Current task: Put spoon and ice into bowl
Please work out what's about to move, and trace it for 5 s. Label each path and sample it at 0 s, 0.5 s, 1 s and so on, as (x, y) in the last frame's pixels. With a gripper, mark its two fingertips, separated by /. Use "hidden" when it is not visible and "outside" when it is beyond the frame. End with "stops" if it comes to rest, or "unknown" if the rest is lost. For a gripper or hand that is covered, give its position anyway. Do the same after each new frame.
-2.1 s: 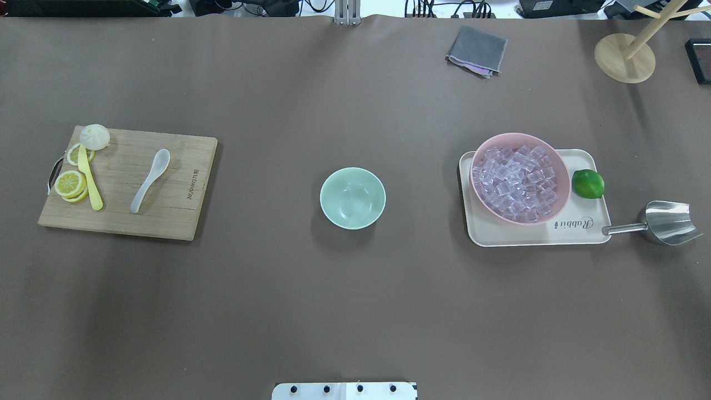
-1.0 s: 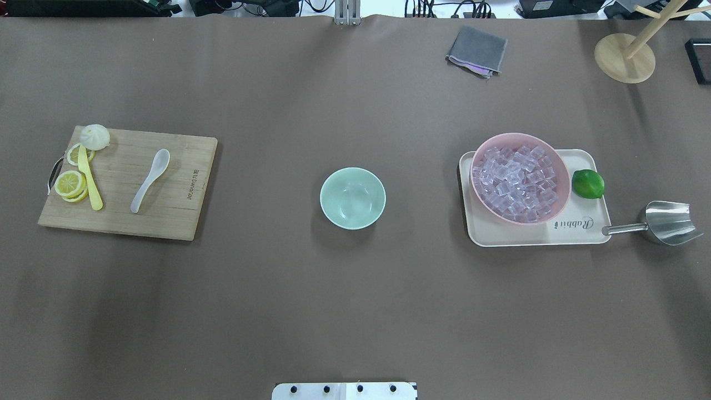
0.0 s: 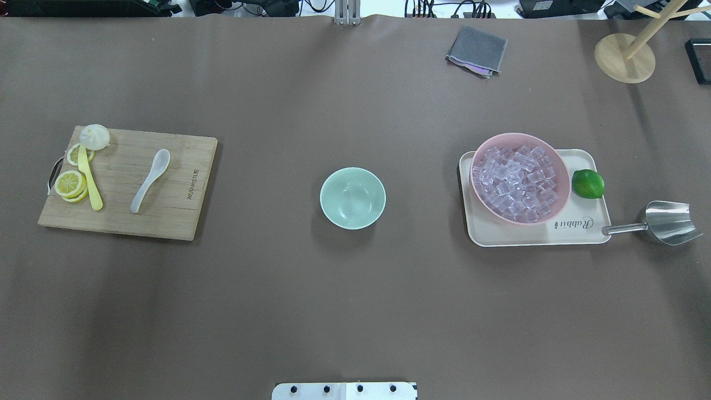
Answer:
white ceramic spoon: (152, 179) (152, 179) (152, 179) (152, 179) (152, 179) (152, 179) (152, 179) (164, 176) (202, 167) (240, 157) (298, 171)
robot's left gripper: outside outside outside outside (10, 121)/(44, 127) (107, 157)/(132, 165) (137, 173)/(156, 180) (144, 178)/(157, 184) (158, 180)/(165, 183) (225, 159)/(232, 160) (299, 178)/(307, 179)
robot's right gripper: outside outside outside outside (648, 130)/(688, 127) (570, 133)/(613, 133) (540, 144)/(583, 144) (533, 144)/(576, 145) (523, 141)/(567, 144) (512, 143)/(555, 144) (508, 150)/(551, 150)

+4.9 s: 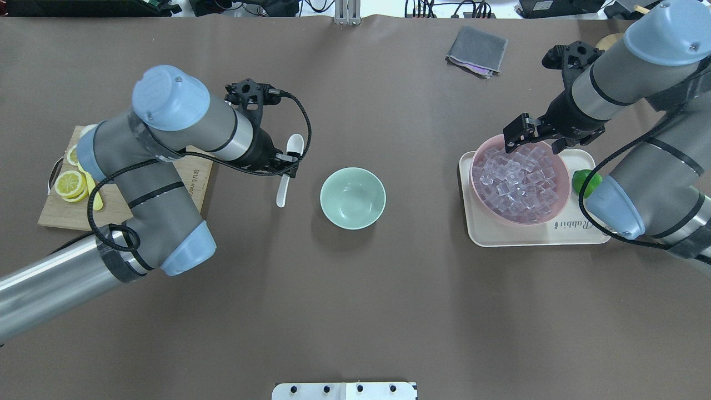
white ceramic spoon: (290, 167) (323, 182) (339, 195) (346, 208) (350, 216) stops
clear ice cube: (511, 181) (511, 181) (511, 181) (511, 181) (511, 181) (511, 182) (503, 182) (453, 173) (403, 164) (356, 190) (345, 197)
robot's left gripper: (285, 172)/(293, 173) (324, 190)/(332, 191) (341, 193)/(358, 196) (310, 166)/(351, 171) (251, 140)/(289, 146) (243, 137)/(281, 143) (230, 125)/(268, 130) (109, 107)/(143, 112) outside/(23, 129) outside outside
robot's right gripper: (509, 148)/(552, 149) (507, 153)/(550, 153) (503, 157)/(546, 157) (497, 163)/(535, 163) (499, 173)/(524, 174) (505, 179)/(518, 180) (503, 177)/(514, 178) (472, 147)/(483, 149) (392, 160)/(403, 163) (358, 179)/(369, 182) (369, 160)/(407, 170)

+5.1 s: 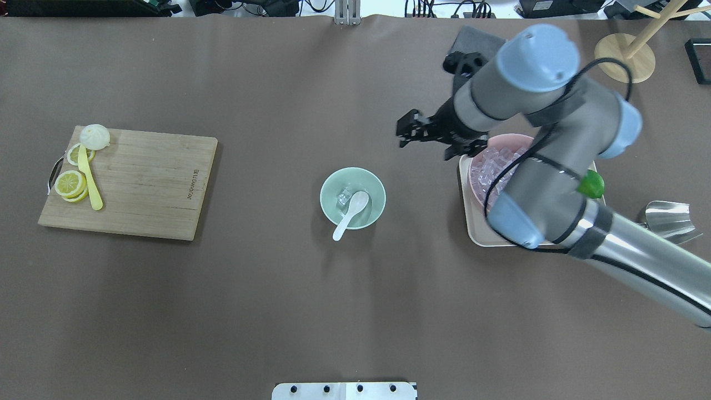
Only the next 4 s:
robot's right gripper: (403, 144)/(443, 156) (562, 115)/(603, 117) (709, 132)/outside outside outside outside outside outside outside

